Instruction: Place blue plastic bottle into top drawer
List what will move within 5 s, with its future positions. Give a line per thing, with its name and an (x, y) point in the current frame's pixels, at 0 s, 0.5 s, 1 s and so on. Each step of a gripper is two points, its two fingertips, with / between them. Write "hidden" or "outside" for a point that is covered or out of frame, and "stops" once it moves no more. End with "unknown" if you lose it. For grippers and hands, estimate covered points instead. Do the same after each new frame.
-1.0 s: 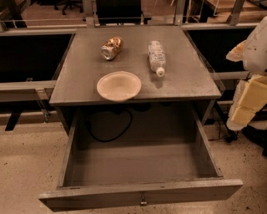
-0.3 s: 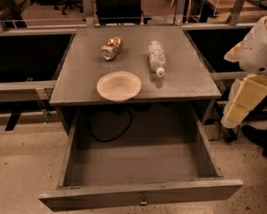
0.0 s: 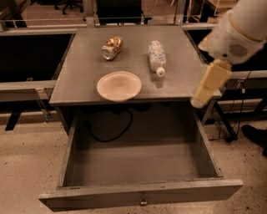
clear plastic bottle with blue and white label: (157, 58) (157, 58) (157, 58) (157, 58) (157, 58) (157, 58) (157, 58) (152, 58) (152, 47) (163, 43) (161, 63)
robot gripper with yellow fingers: (196, 104)/(200, 46) (154, 81)/(164, 34) (132, 71)/(146, 29) (133, 65)/(153, 30) (133, 60)/(161, 33) (137, 60)/(165, 42) (146, 62)/(164, 52) (145, 60)/(157, 52) (147, 51)/(155, 42) (160, 48)/(165, 34) (161, 70)/(160, 52)

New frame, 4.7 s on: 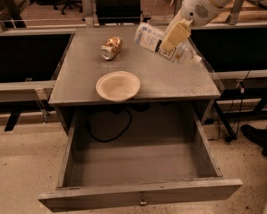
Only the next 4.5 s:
clear plastic bottle with blue and white label: (166, 44) (159, 73) (154, 101) (151, 118) (147, 134) (142, 151) (142, 151) (141, 149) (141, 148) (140, 147)
robot gripper with yellow fingers: (164, 50)/(168, 35) (160, 80)/(157, 61) (157, 108)/(150, 88) (154, 127)/(146, 105) (148, 144)/(142, 123) (144, 161)/(138, 141) (143, 161)/(138, 141) (142, 159)/(137, 139) (141, 158)/(137, 137) (141, 157)/(137, 134)

